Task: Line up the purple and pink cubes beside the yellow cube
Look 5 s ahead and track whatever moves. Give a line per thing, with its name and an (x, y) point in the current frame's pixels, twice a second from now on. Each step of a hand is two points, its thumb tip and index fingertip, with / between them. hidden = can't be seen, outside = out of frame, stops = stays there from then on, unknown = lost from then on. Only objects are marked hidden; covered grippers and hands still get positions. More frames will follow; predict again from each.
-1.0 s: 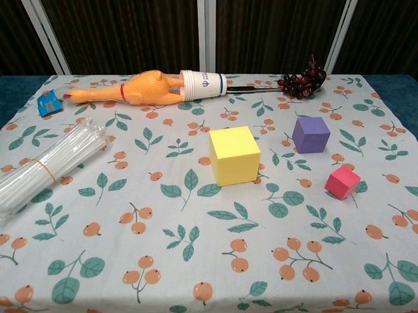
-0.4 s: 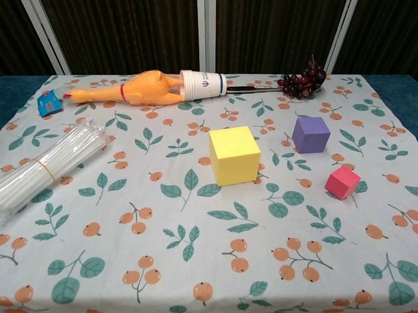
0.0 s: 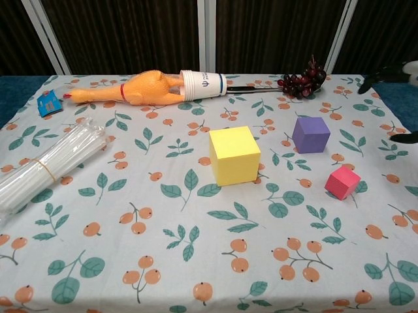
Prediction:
yellow cube: (234, 155) (234, 155) (234, 155) (234, 155) (233, 156) (228, 158) (224, 159) stops
purple cube: (311, 135) (311, 135) (305, 134) (284, 143) (271, 152) (265, 158) (261, 159) stops
five-fingered robot hand: (391, 138)/(360, 93) (333, 140)/(312, 112) (320, 142)/(304, 117) (298, 153)/(283, 126) (284, 162)/(269, 134) (278, 168)/(263, 139) (275, 170)/(259, 141) (275, 167)/(256, 138) (302, 171)/(279, 140) (356, 182)/(327, 153) (362, 189)/(337, 165)

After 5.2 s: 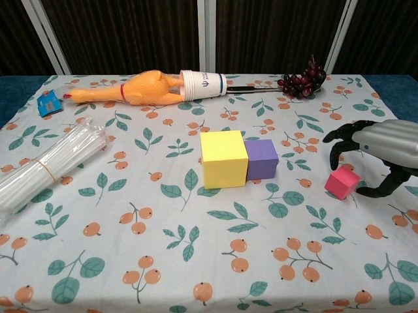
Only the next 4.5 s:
yellow cube: (224, 159) (224, 159) (224, 159) (224, 159) (224, 159) (224, 159) (224, 159) (222, 159) (214, 161) (212, 162)
purple cube: (260, 159) (260, 159) (260, 159) (260, 159) (257, 160) (257, 160) (257, 160) (255, 160) (248, 161) (246, 162)
pink cube: (342, 182) (331, 168) (297, 158) (286, 157) (282, 157) (279, 158) (279, 158) (277, 159) (270, 160) (268, 160)
five-fingered robot hand: (357, 190)/(334, 169) (340, 176)/(327, 156) (304, 166)/(295, 145) (291, 165)/(283, 144) (287, 167)/(277, 144) (297, 163)/(283, 140) (302, 152)/(288, 125) (290, 154)/(274, 125) (280, 154)/(263, 127) (314, 131)/(300, 104)

